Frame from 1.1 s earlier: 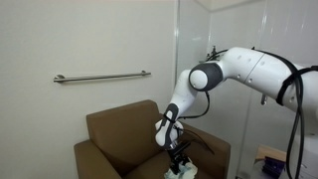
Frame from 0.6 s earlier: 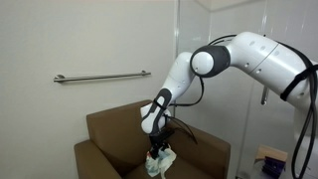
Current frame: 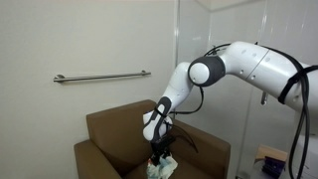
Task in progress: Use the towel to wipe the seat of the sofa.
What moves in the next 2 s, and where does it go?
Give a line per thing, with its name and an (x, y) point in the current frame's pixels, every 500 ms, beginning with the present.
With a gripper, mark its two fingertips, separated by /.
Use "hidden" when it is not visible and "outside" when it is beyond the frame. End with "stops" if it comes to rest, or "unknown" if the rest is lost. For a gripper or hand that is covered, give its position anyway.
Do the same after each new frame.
white patterned towel: (161, 170) (161, 177) stops
gripper: (164, 166)/(163, 166) (169, 165)/(163, 170) (166, 150)/(156, 158) (167, 147)/(157, 155) (167, 147)/(157, 155)

